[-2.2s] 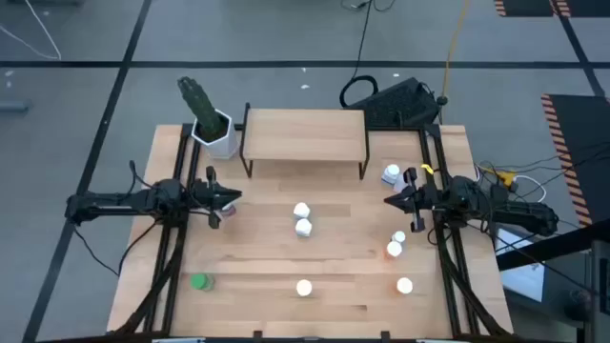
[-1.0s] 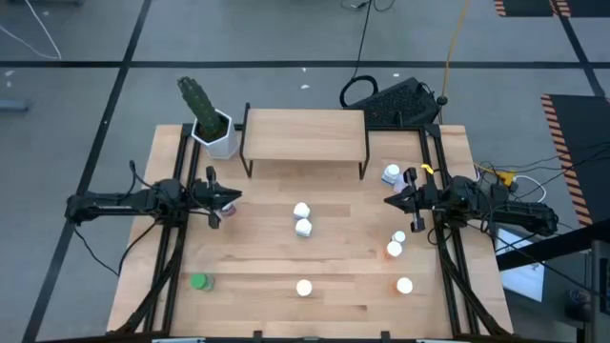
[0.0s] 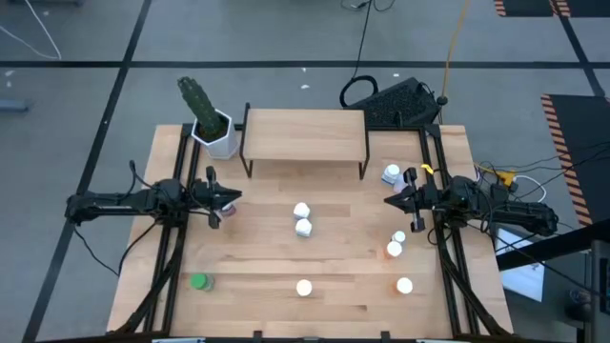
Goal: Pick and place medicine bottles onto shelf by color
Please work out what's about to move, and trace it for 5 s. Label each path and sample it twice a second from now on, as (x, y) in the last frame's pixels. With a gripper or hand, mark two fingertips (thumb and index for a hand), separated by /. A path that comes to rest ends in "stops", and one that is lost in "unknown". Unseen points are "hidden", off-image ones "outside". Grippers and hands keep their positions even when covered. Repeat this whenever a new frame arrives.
white bottle with blue label: (391, 174) (391, 174) (391, 174) (391, 174) (391, 174) (391, 174) (391, 174) (391, 174) (393, 159) (387, 134) (366, 119)
robot's left gripper: (242, 193)/(243, 195) (242, 193)/(243, 195) (242, 193)/(243, 195) (241, 188)/(241, 190) (239, 182)/(239, 184) (236, 173)/(239, 180) stops
robot's right gripper: (382, 202)/(382, 202) (386, 197)/(386, 196) (382, 177)/(382, 176) (388, 150)/(388, 149) (401, 157)/(408, 148) (390, 176)/(399, 163) (389, 172)/(397, 160) (390, 177)/(397, 165) (393, 173)/(398, 165) (391, 113)/(396, 103) (360, 104)/(362, 94)

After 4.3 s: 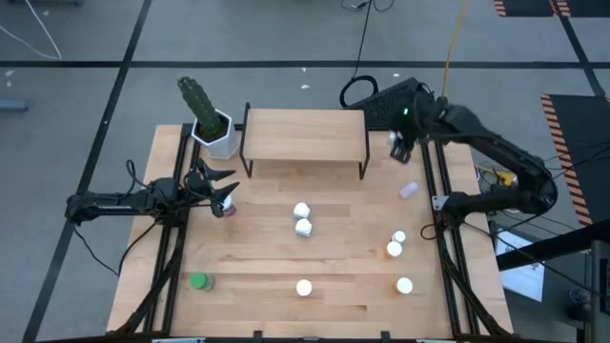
white bottle with blue label: (396, 140) (375, 125) (354, 110) (353, 111) (352, 113) (352, 113) (353, 113) (352, 113) (351, 112) hidden (351, 113)
hand on the right: outside outside (402, 327)/(407, 313) (401, 328)/(406, 313) (401, 329)/(406, 315) (401, 329)/(406, 315) (401, 328)/(406, 313) (402, 332)/(410, 321) (397, 336)/(409, 330) (392, 334)/(401, 326) (390, 331)/(398, 320)
robot's right gripper: (395, 136)/(400, 127) (370, 100)/(374, 90) (355, 112)/(357, 102) (355, 113)/(355, 102) (354, 115)/(354, 104) (354, 115)/(354, 104) (353, 116)/(353, 102) (348, 109)/(354, 98) (350, 111)/(360, 102) (348, 113)/(354, 105) (348, 118)/(350, 108)

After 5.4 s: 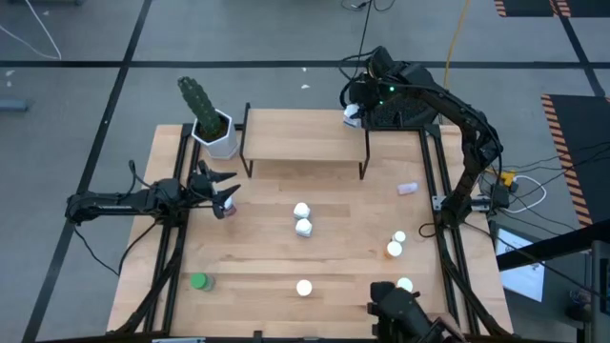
robot's right gripper: (350, 117)/(350, 107) (348, 113)/(348, 102) (345, 106)/(350, 92) (346, 102)/(358, 91) (344, 111)/(356, 100) (347, 108)/(355, 100) (346, 109)/(355, 101) (345, 111)/(355, 100) (345, 109)/(352, 102) (344, 110)/(349, 101) (350, 108)/(352, 99)

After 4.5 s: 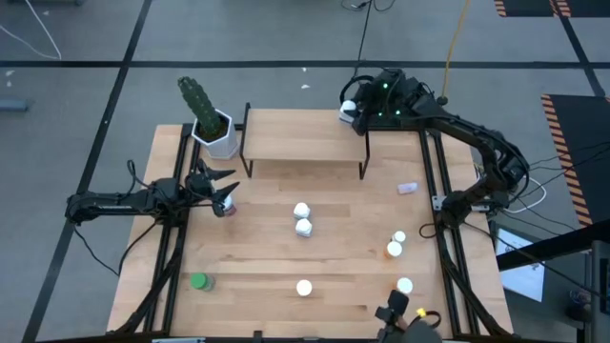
robot's left gripper: (236, 172)/(240, 182) (235, 170)/(240, 181) (233, 167)/(238, 178) (233, 167)/(238, 178) (233, 168)/(238, 179) (234, 168)/(238, 179) (237, 174)/(240, 185) (237, 180)/(239, 191) (240, 182)/(242, 193) stops
robot's right gripper: (344, 110)/(349, 101) (350, 108)/(352, 99) (348, 104)/(350, 94) (347, 108)/(349, 98) (348, 112)/(349, 101) (348, 108)/(350, 95) (337, 141)/(335, 125) (320, 211)/(316, 195) (306, 234)/(306, 216) stops

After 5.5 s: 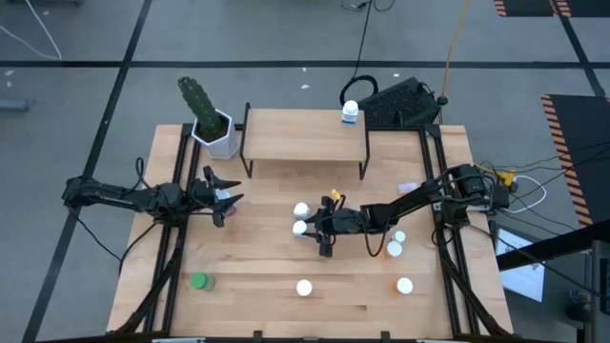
white bottle with blue label: (300, 229) (301, 229) (301, 229) (303, 228) (311, 214) (326, 179) (342, 144) (349, 131) stops
robot's right gripper: (302, 233)/(303, 223) (303, 236)/(303, 220) (298, 236)/(299, 219) (297, 233)/(297, 223) (315, 205)/(315, 193) (340, 140)/(341, 129) (344, 133)/(344, 123) (346, 132)/(346, 120) (345, 132)/(346, 117) (348, 145)/(349, 130) (350, 145)/(352, 138)

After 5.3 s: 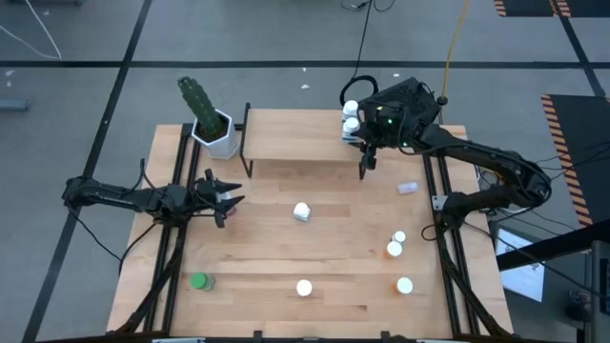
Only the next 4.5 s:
robot's right gripper: (348, 142)/(350, 135) (347, 140)/(349, 133) (329, 176)/(328, 165) (304, 208)/(307, 189) (294, 216)/(298, 197) (298, 217)/(301, 200) (299, 214)/(300, 205) (296, 214)/(297, 204) (294, 213)/(295, 202) (294, 218)/(293, 207)

